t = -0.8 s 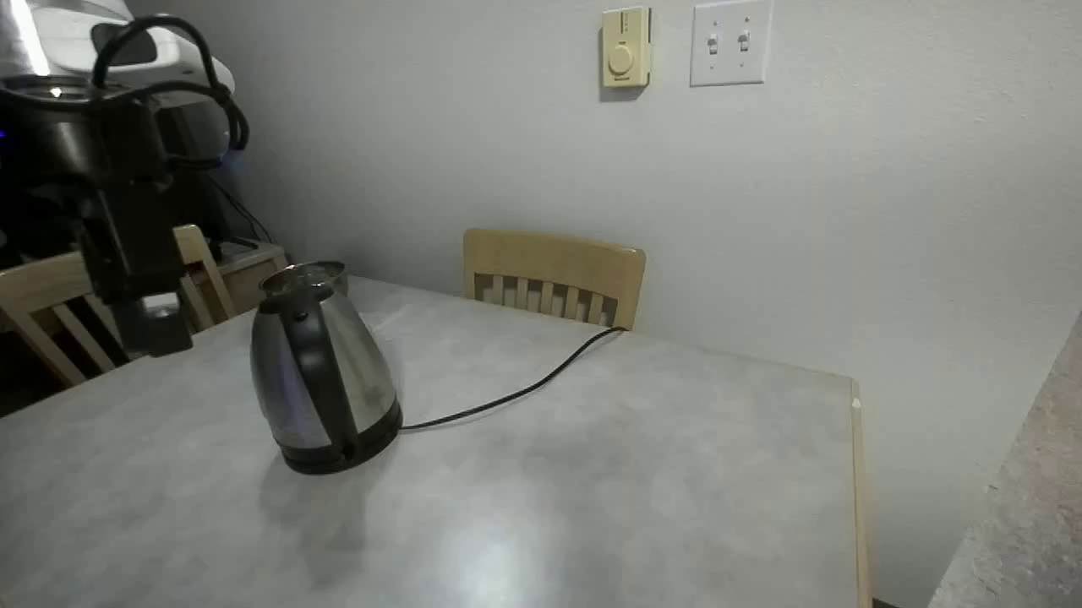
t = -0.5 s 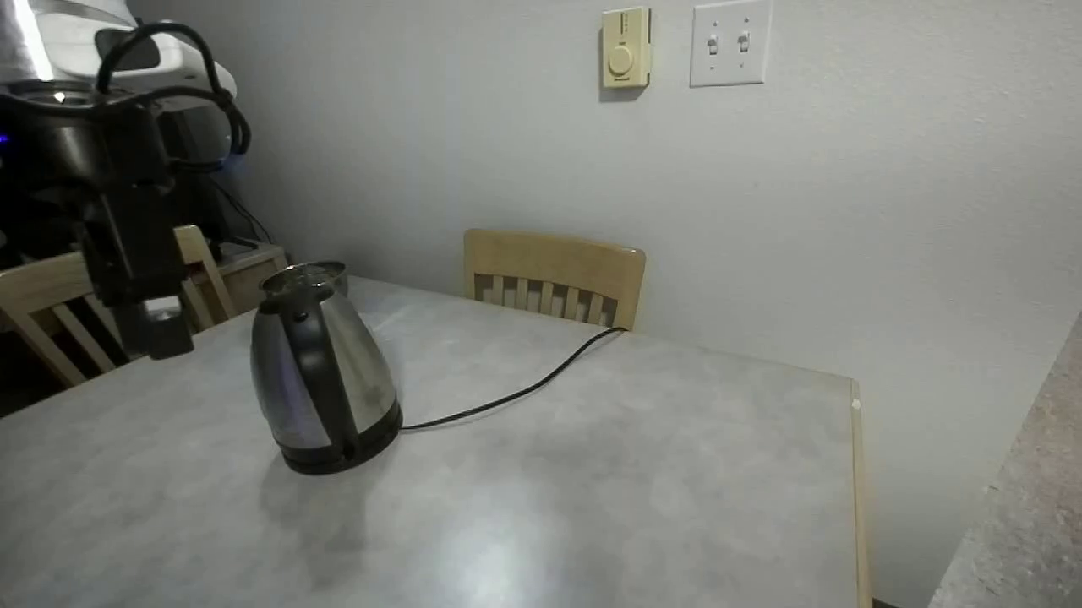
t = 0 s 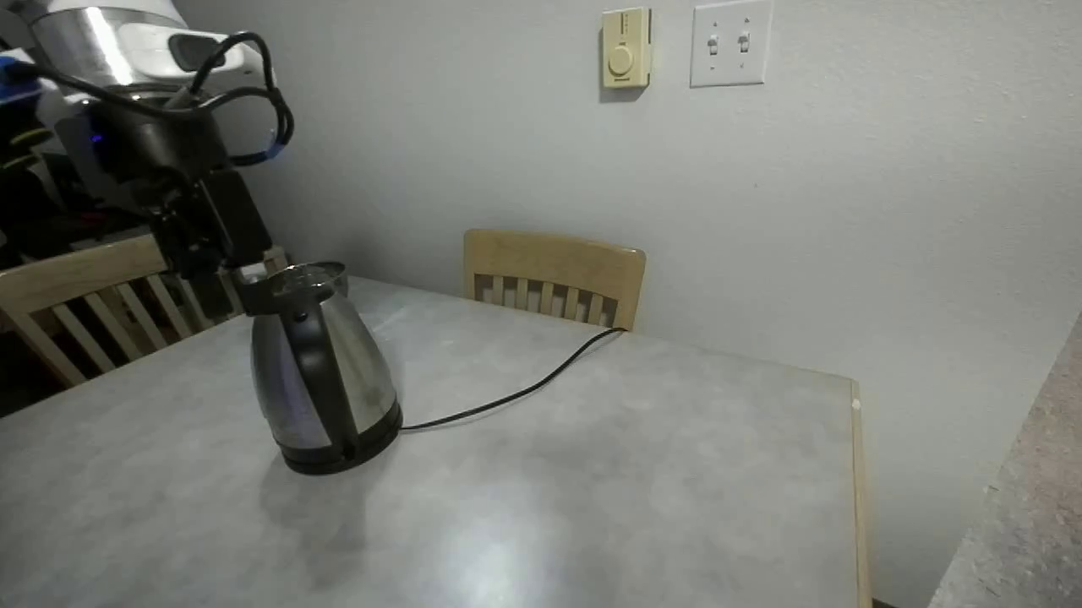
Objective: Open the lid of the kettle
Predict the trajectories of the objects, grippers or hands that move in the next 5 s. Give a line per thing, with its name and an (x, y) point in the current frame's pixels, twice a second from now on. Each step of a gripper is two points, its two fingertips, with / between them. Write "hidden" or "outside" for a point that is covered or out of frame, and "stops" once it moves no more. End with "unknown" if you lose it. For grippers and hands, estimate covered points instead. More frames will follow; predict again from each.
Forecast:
gripper: (264, 311)/(221, 315) (338, 269)/(294, 277) (350, 284)/(330, 285) (330, 299)/(330, 299) (297, 305)/(296, 304) (297, 301)/(296, 301) (297, 312)/(296, 312) (299, 312)/(299, 312) (300, 302)/(300, 302) (296, 252)/(296, 252) (289, 238)/(289, 238)

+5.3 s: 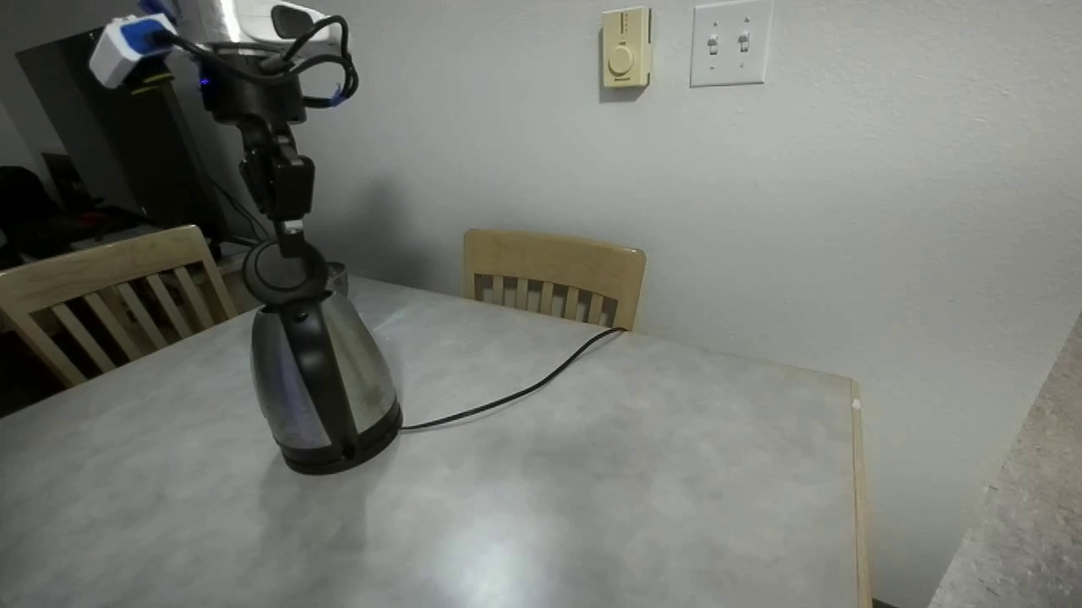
gripper: (297, 256)/(297, 256) (296, 294)/(295, 293) (295, 317)/(294, 316) (296, 320)/(296, 319) (296, 317)/(296, 317) (290, 287)/(289, 287) (277, 251)/(276, 251) (285, 246)/(272, 245) (288, 246)/(270, 245) (297, 242)/(260, 240) (311, 215)/(260, 216)

